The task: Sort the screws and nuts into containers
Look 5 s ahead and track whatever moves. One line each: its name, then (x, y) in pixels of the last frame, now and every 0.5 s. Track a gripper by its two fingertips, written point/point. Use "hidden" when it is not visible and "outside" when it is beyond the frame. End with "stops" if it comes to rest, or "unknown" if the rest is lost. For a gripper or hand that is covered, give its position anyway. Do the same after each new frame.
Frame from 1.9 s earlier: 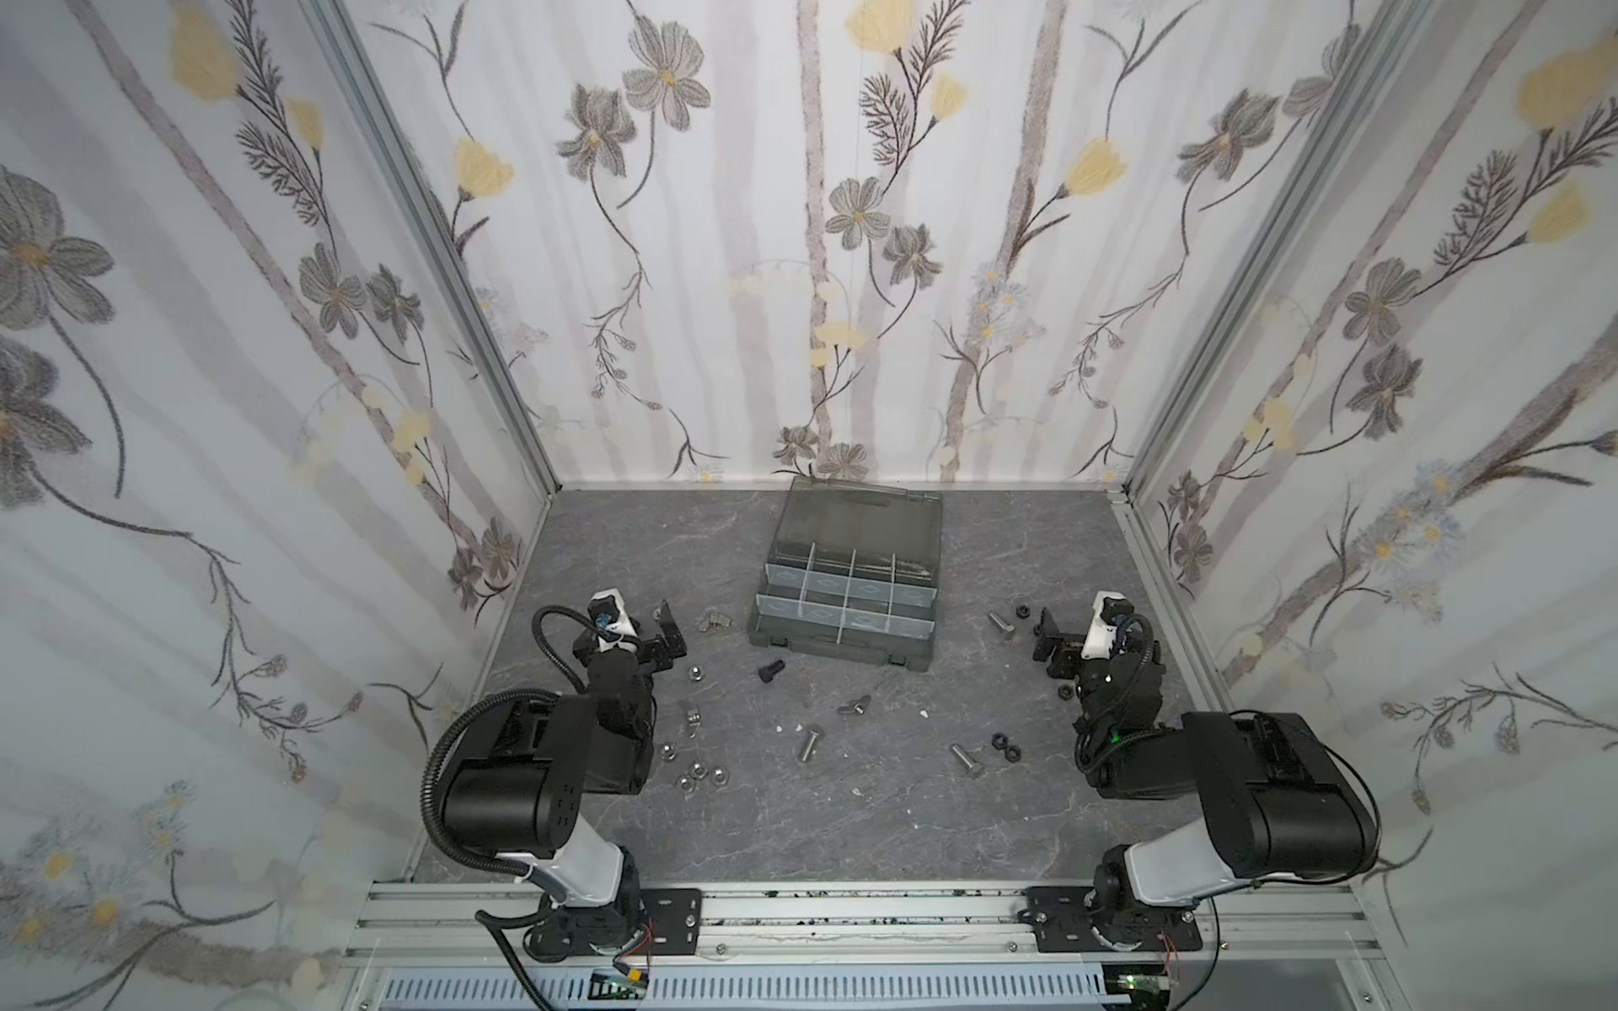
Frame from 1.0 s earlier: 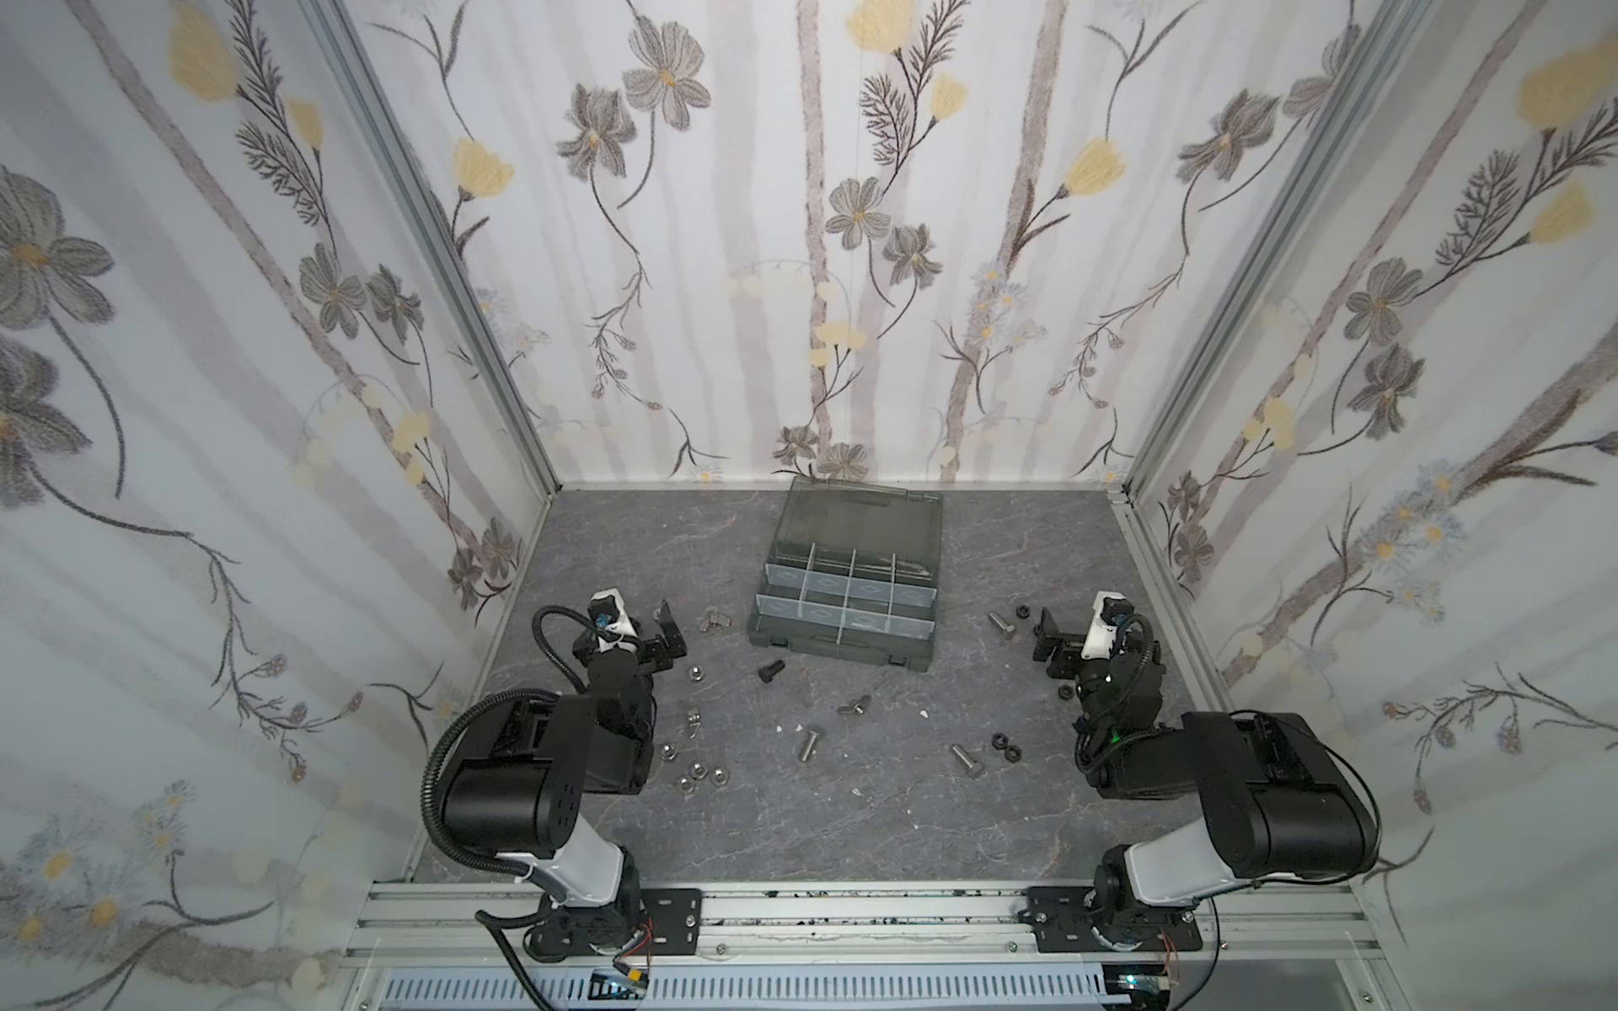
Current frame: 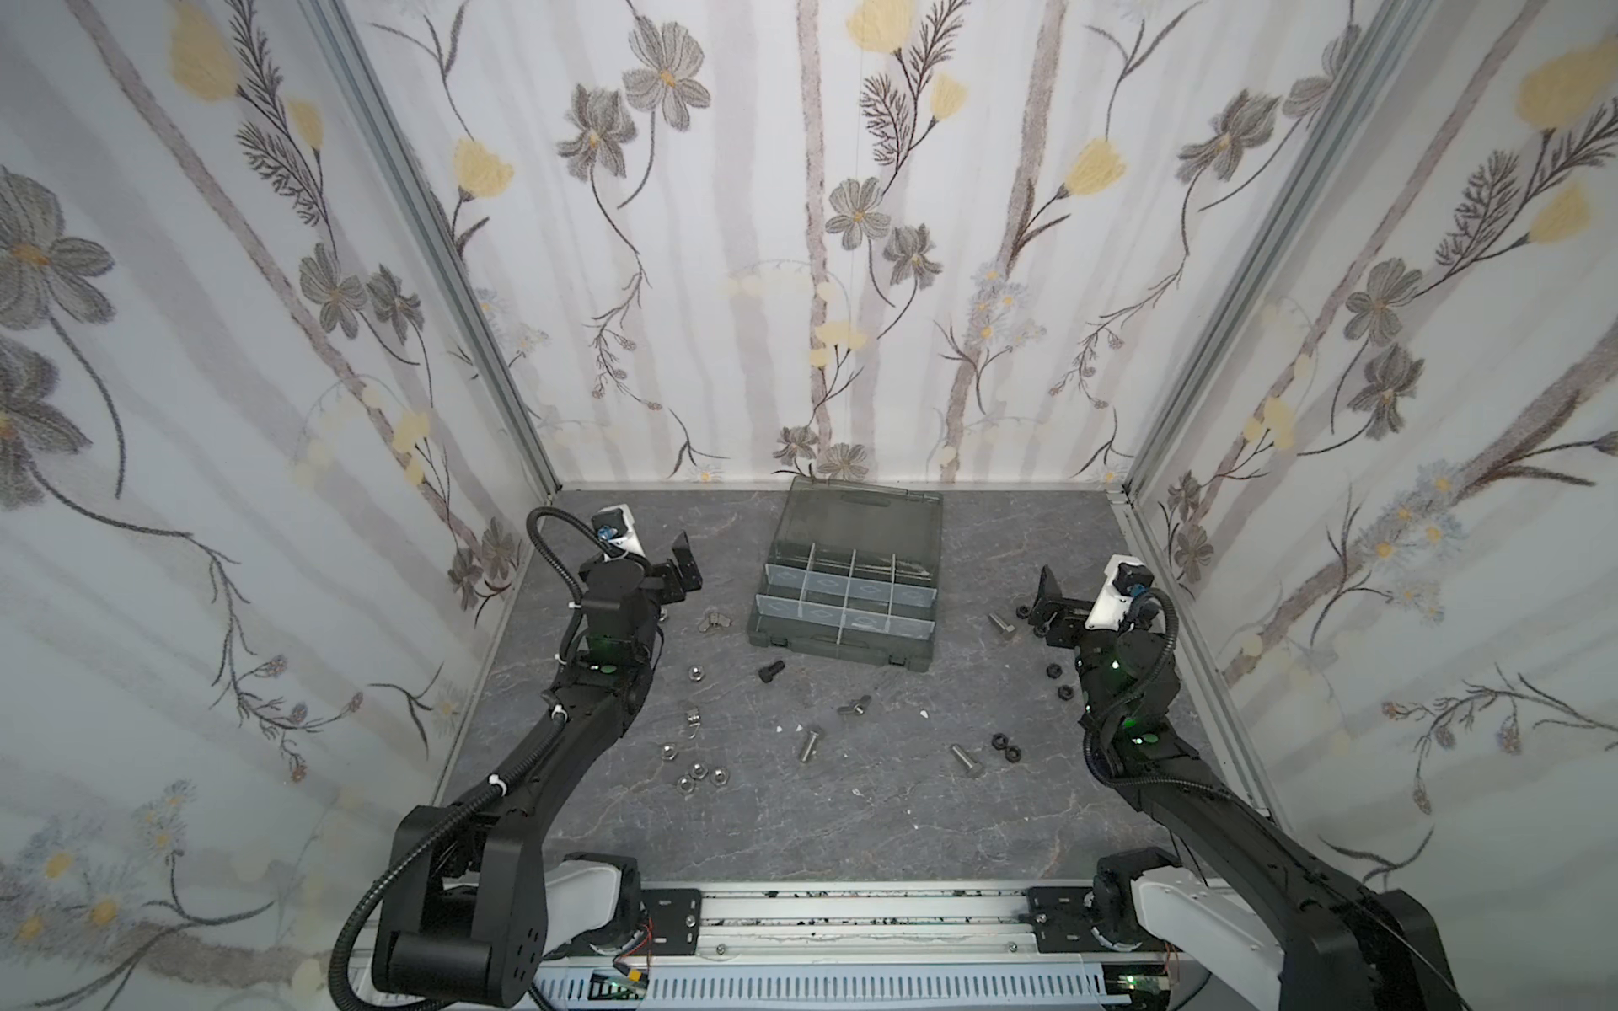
silver wing nut: (854, 708) (854, 708) (854, 708) hidden hidden hidden hidden (852, 763) (852, 763) (852, 763) hidden
left gripper: (645, 538)/(685, 533) (699, 589)/(734, 585) (753, 639)/(784, 637) (758, 657)/(782, 650) (753, 662)/(774, 652) (753, 662)/(774, 652) (751, 660)/(772, 650) (749, 660)/(769, 648) (748, 660)/(769, 647) (734, 656)/(756, 641) (713, 657)/(736, 639)
right gripper: (1029, 614)/(1044, 569) (969, 665)/(975, 630) (909, 715)/(906, 690) (867, 727)/(864, 703) (839, 723)/(837, 698) (835, 718)/(832, 695) (834, 716)/(832, 697) (840, 719)/(838, 702) (850, 724)/(843, 703) (858, 756)/(848, 735) (862, 778)/(847, 763)

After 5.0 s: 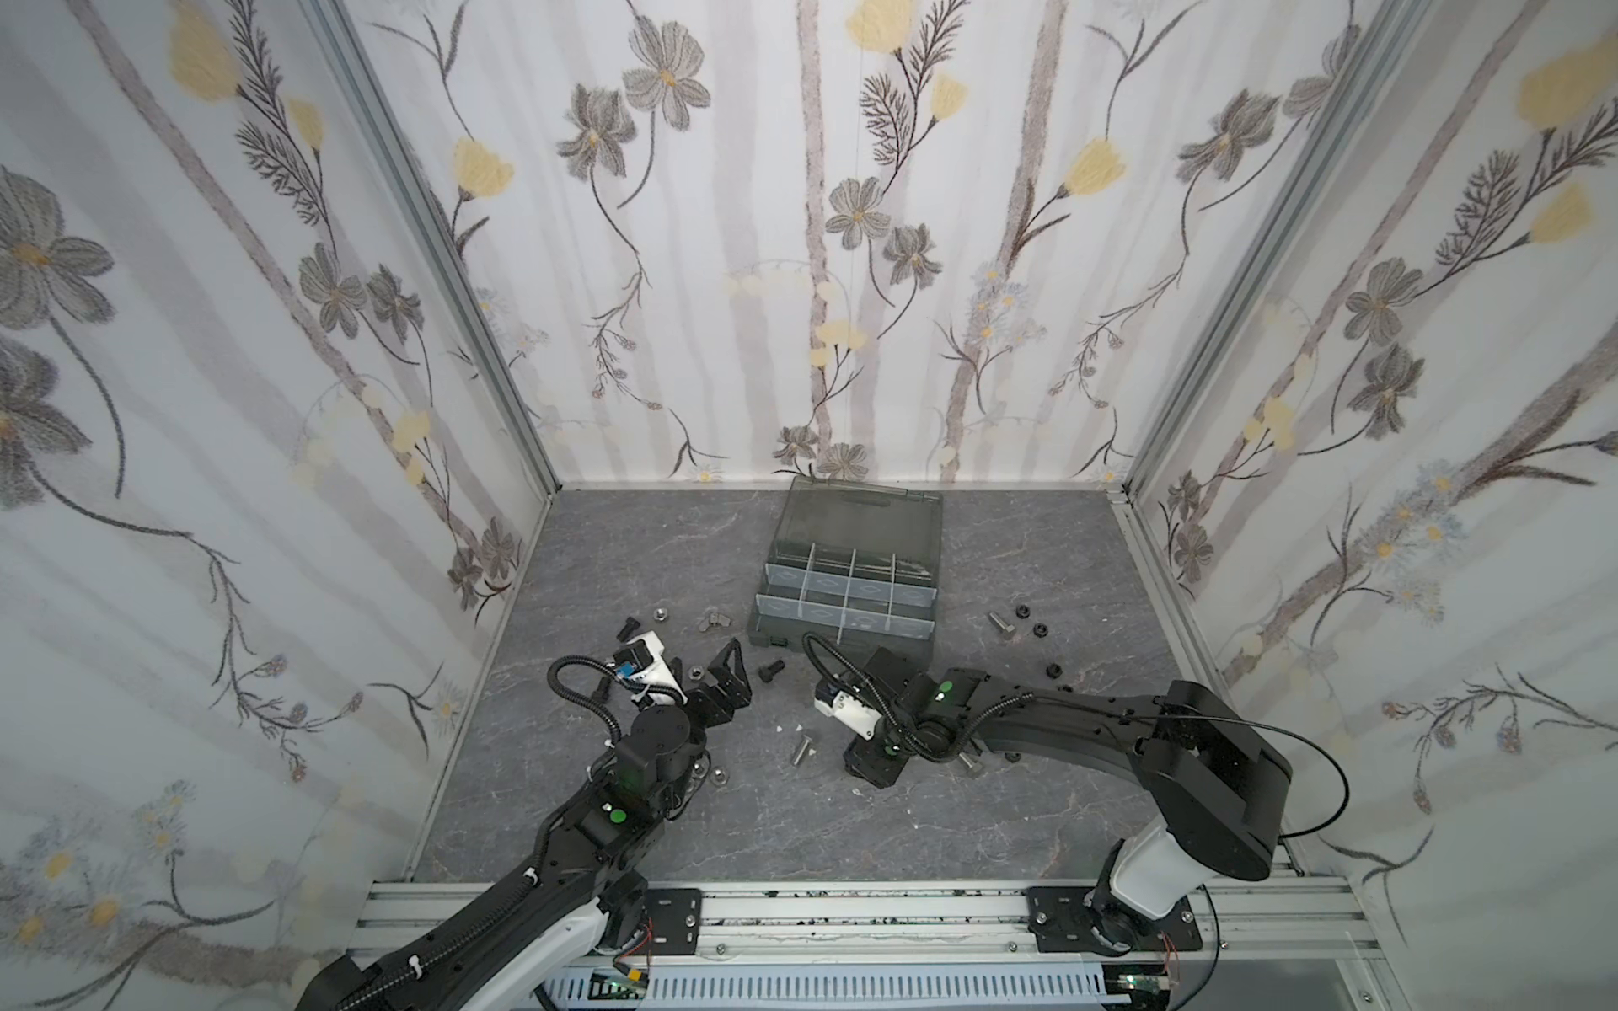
left gripper: (713, 657)/(736, 639) (718, 660)/(738, 645) (713, 657)/(733, 642) (710, 655)/(733, 639) (720, 658)/(742, 651) (730, 660)/(751, 663) (733, 662)/(756, 670) (724, 662)/(747, 670) (703, 687)/(726, 695) (695, 706)/(718, 712) (697, 716)/(712, 719)
right gripper: (862, 778)/(847, 763) (859, 786)/(844, 771) (854, 784)/(847, 776) (852, 746)/(844, 738) (861, 692)/(854, 685) (869, 639)/(864, 631) (873, 613)/(867, 606) (874, 614)/(865, 594) (882, 609)/(870, 579) (905, 619)/(892, 581) (913, 622)/(900, 581)

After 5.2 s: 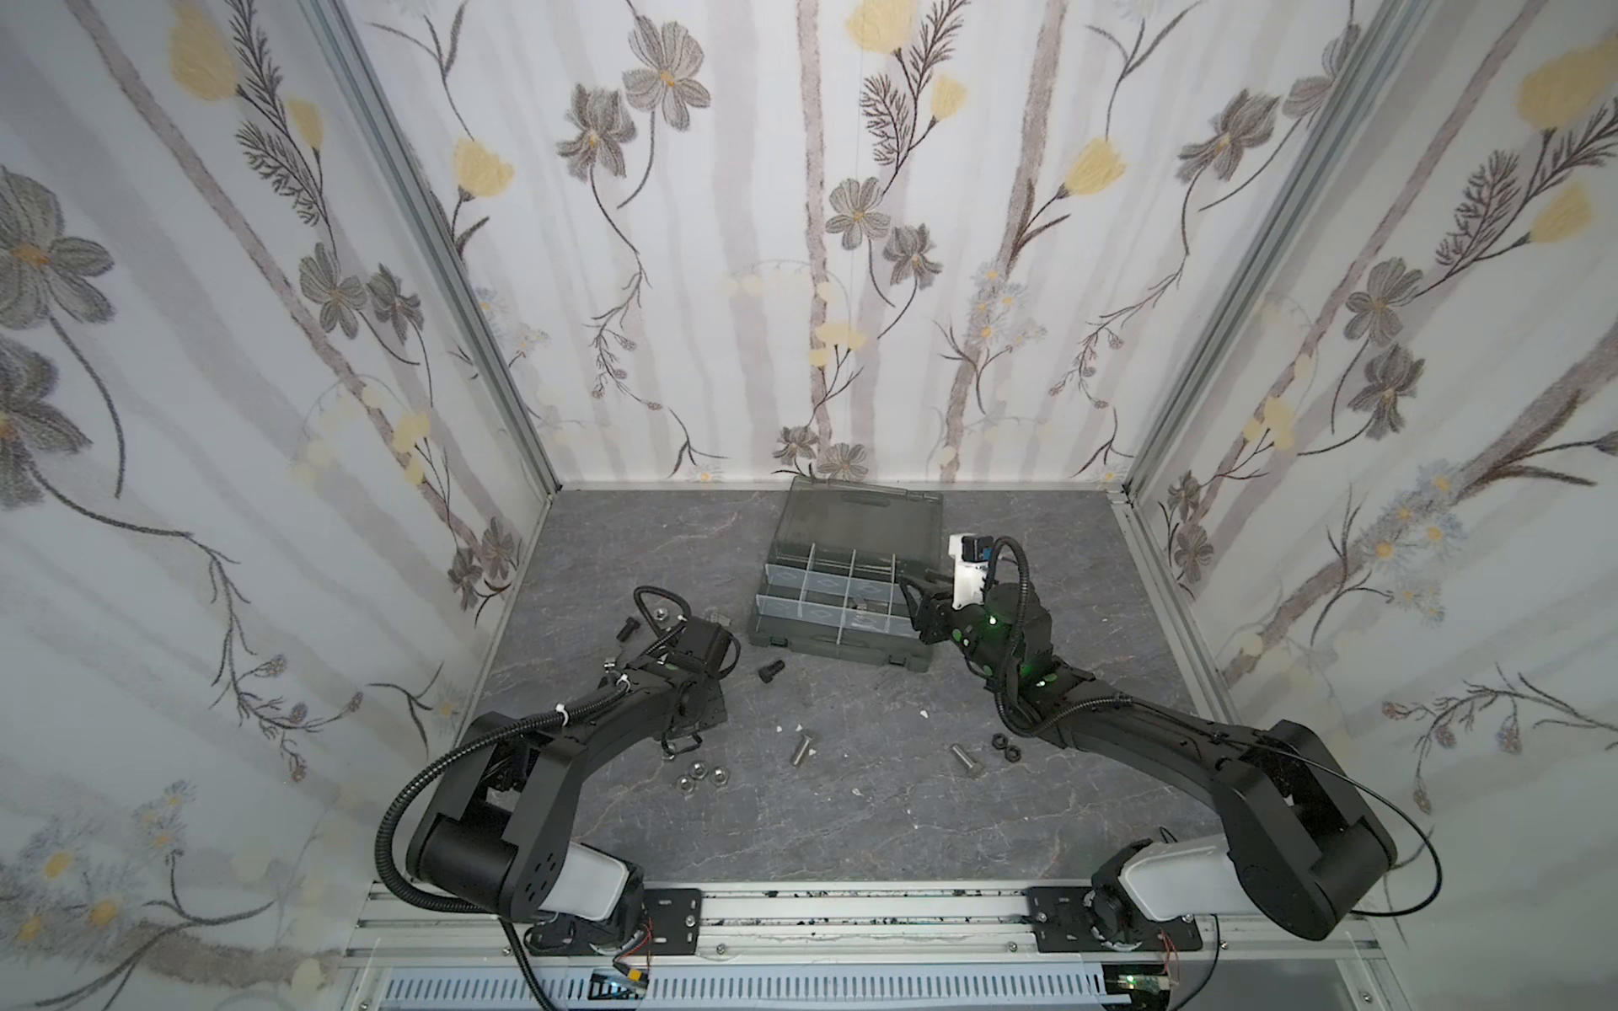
left gripper: (700, 718)/(710, 720) (713, 698)/(723, 700) (774, 624)/(784, 627) (846, 589)/(856, 591) (869, 590)/(881, 594) (875, 599)/(890, 604) (838, 585)/(859, 590) (755, 603)/(776, 608) (714, 626)/(737, 631) stops
right gripper: (913, 622)/(900, 581) (913, 622)/(900, 581) (918, 627)/(905, 586) (927, 624)/(918, 584) (939, 625)/(937, 584) (951, 627)/(956, 584) (930, 629)/(928, 587) (887, 650)/(878, 611) (871, 663)/(859, 625) stops

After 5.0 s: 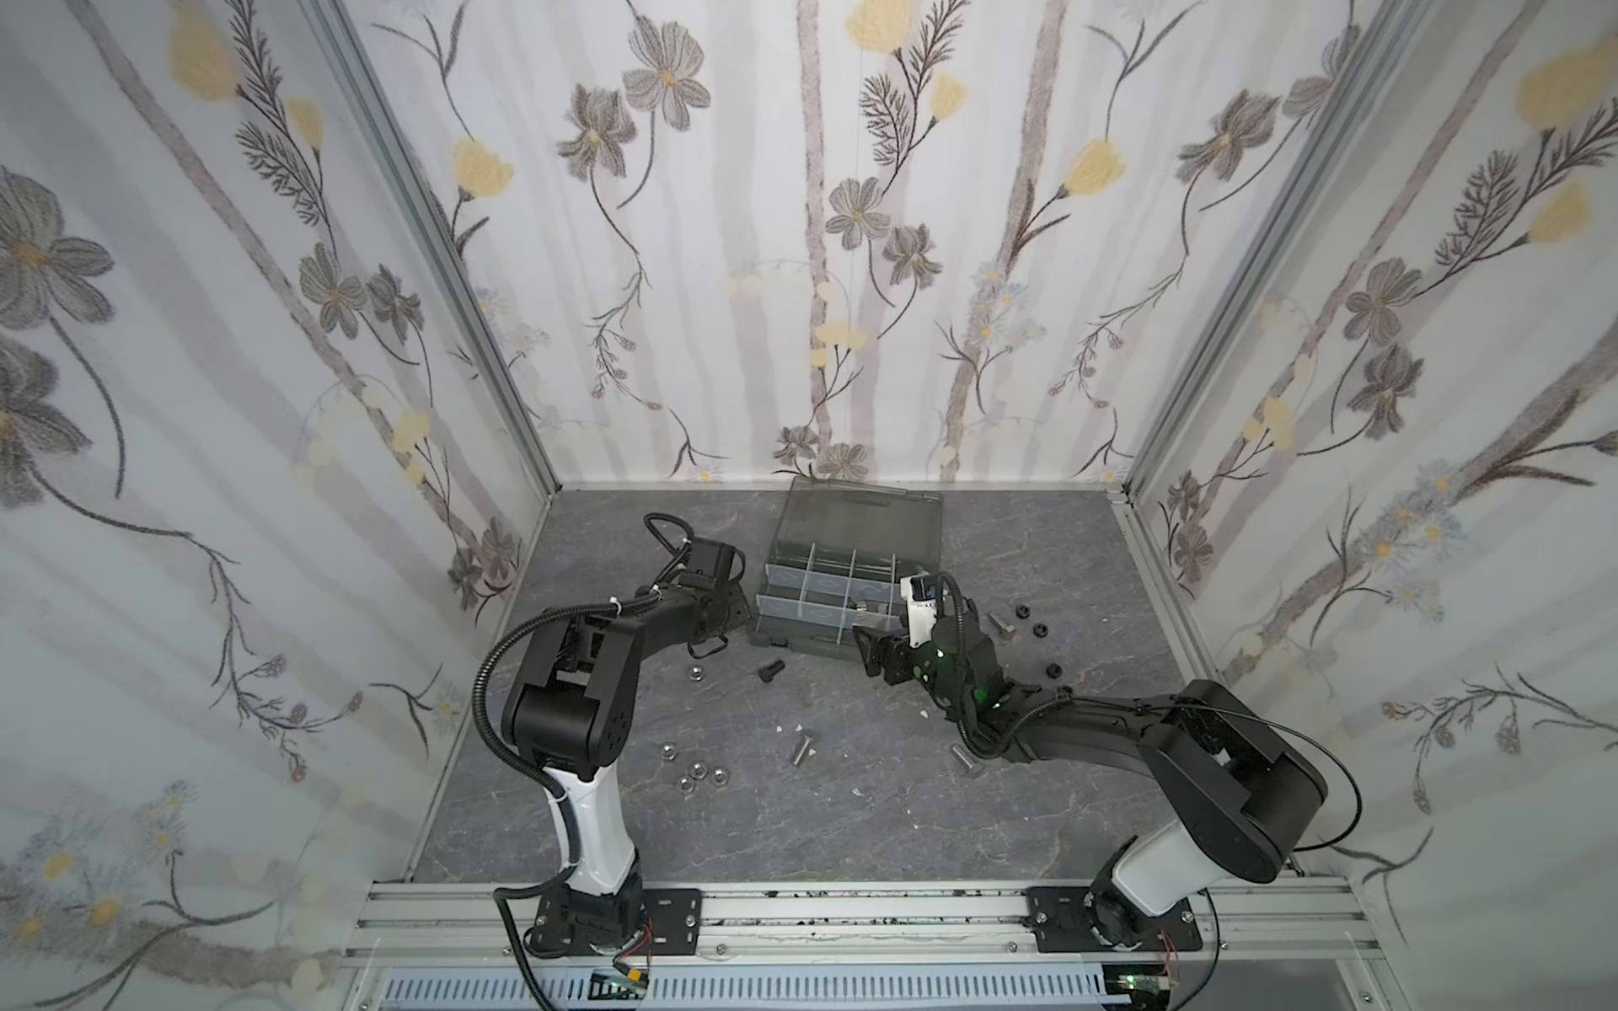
left gripper: (723, 622)/(746, 627) (723, 622)/(742, 627) (724, 624)/(738, 629) (726, 625)/(737, 629) (728, 622)/(738, 624) (780, 605)/(790, 608) (844, 592)/(855, 594) (868, 593)/(880, 596) (844, 602)/(861, 607) (781, 609)/(801, 614) (718, 616)/(742, 621)
right gripper: (867, 667)/(854, 629) (867, 665)/(854, 627) (867, 664)/(854, 626) (867, 662)/(854, 624) (876, 660)/(863, 622) (904, 652)/(894, 613) (925, 647)/(918, 607) (929, 647)/(923, 607) (915, 655)/(905, 615) (877, 675)/(862, 634) (839, 695)/(819, 654)

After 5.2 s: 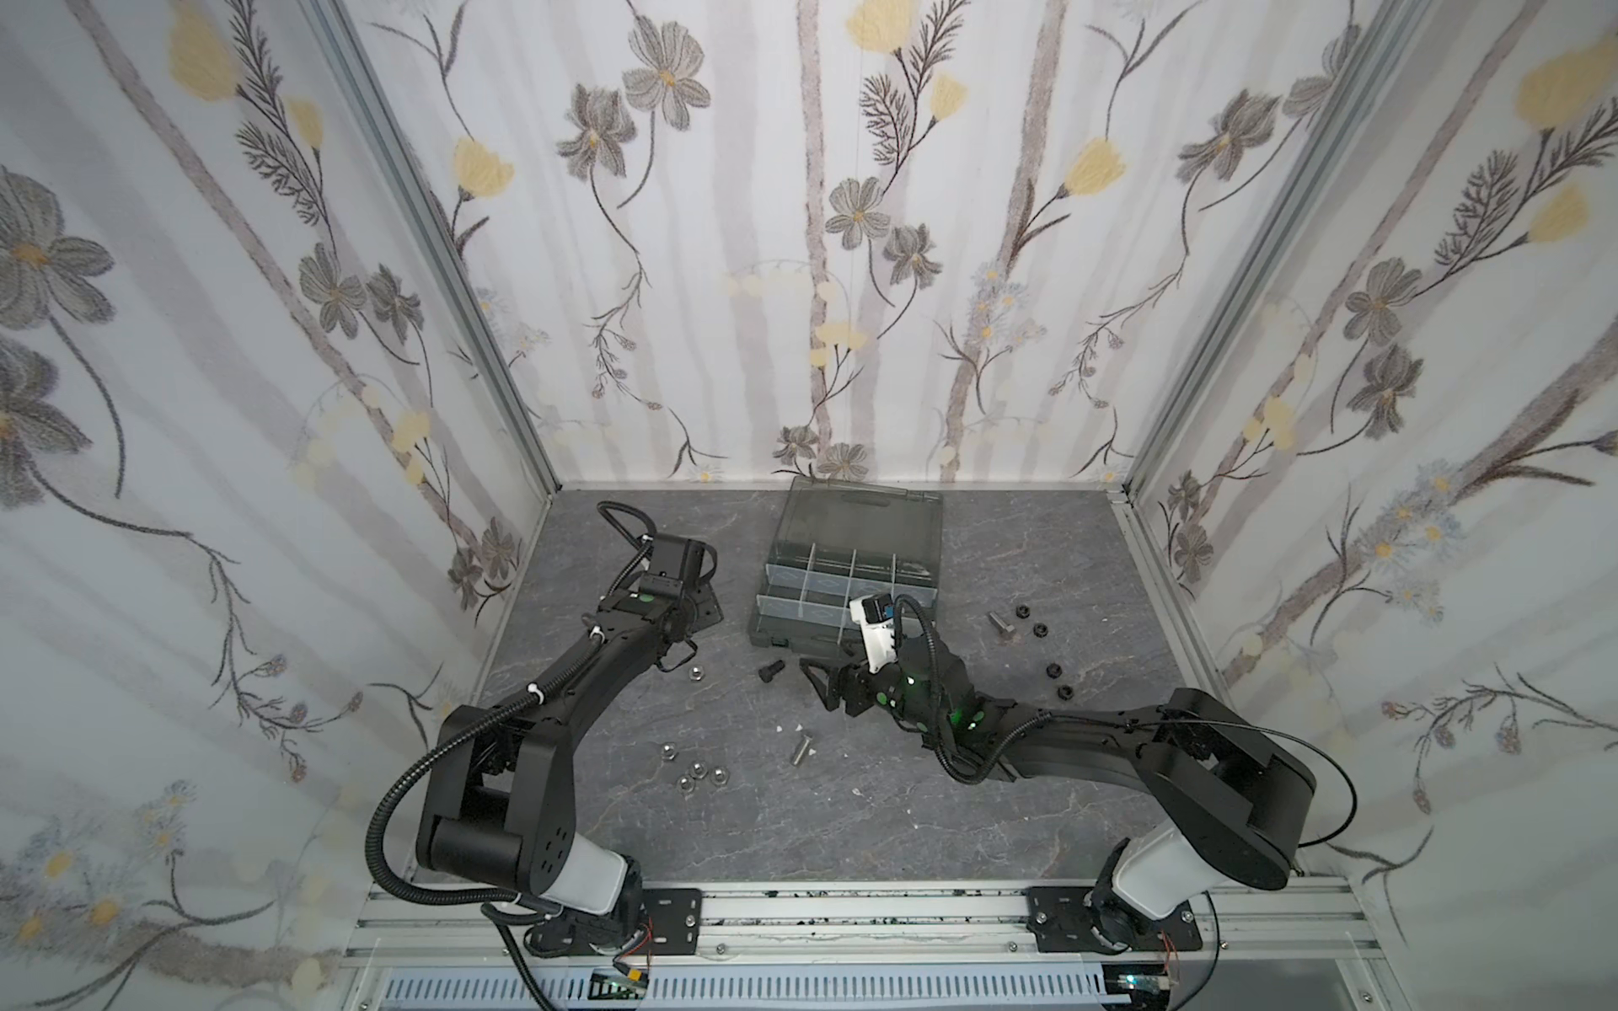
left gripper: (693, 619)/(718, 624) (627, 647)/(655, 650) (620, 654)/(648, 655) (613, 661)/(641, 661) (618, 662)/(634, 662) (621, 660)/(632, 660) (660, 625)/(670, 627) (739, 605)/(749, 608) (826, 591)/(836, 594) (874, 591)/(886, 595) (869, 584)/(887, 589)
right gripper: (824, 703)/(801, 662) (817, 710)/(789, 670) (820, 708)/(793, 666) (824, 706)/(798, 663) (826, 703)/(801, 660) (829, 703)/(803, 660) (849, 684)/(828, 641) (875, 672)/(859, 629) (901, 662)/(891, 619) (915, 657)/(908, 614) (915, 650)/(908, 607)

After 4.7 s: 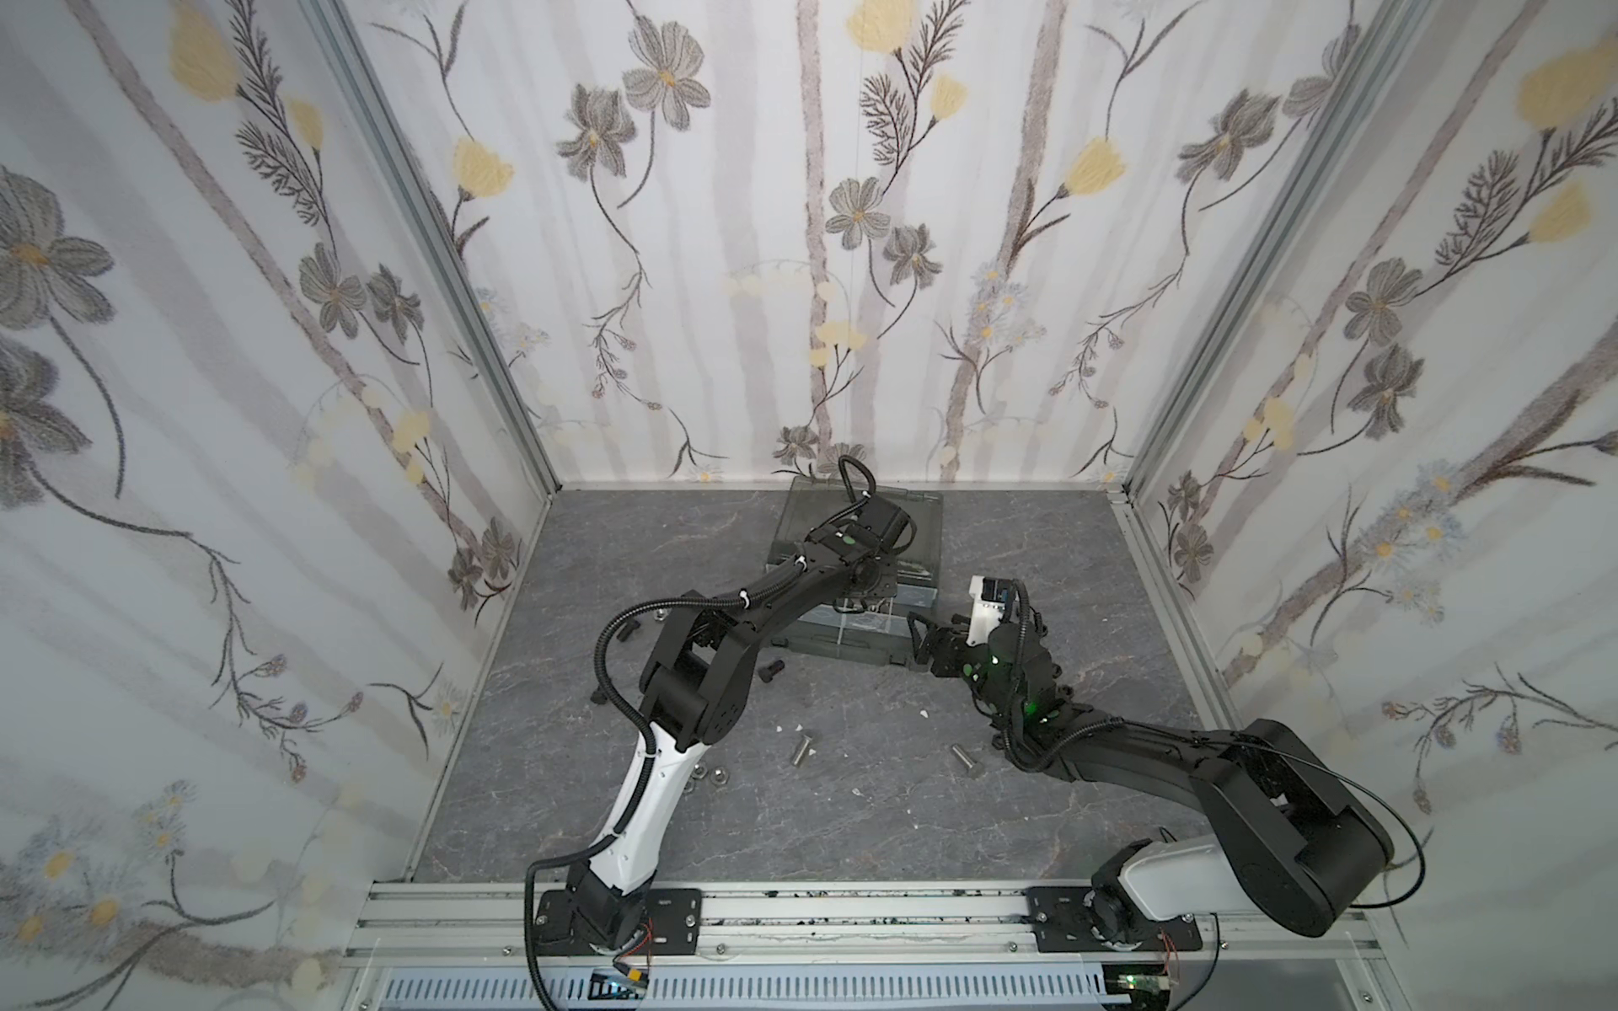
left gripper: (875, 596)/(890, 602) (865, 576)/(885, 581) (804, 579)/(827, 589) (781, 586)/(802, 598) (770, 593)/(790, 603) (759, 604)/(779, 608) (750, 610)/(771, 611) (740, 606)/(762, 607) stops
right gripper: (915, 657)/(908, 614) (915, 645)/(908, 602) (857, 723)/(837, 682) (819, 766)/(799, 732) (789, 783)/(771, 753) (779, 775)/(767, 751) (779, 771)/(772, 757) (801, 744)/(796, 731) (856, 676)/(851, 663) (902, 622)/(897, 609) (916, 612)/(911, 599)

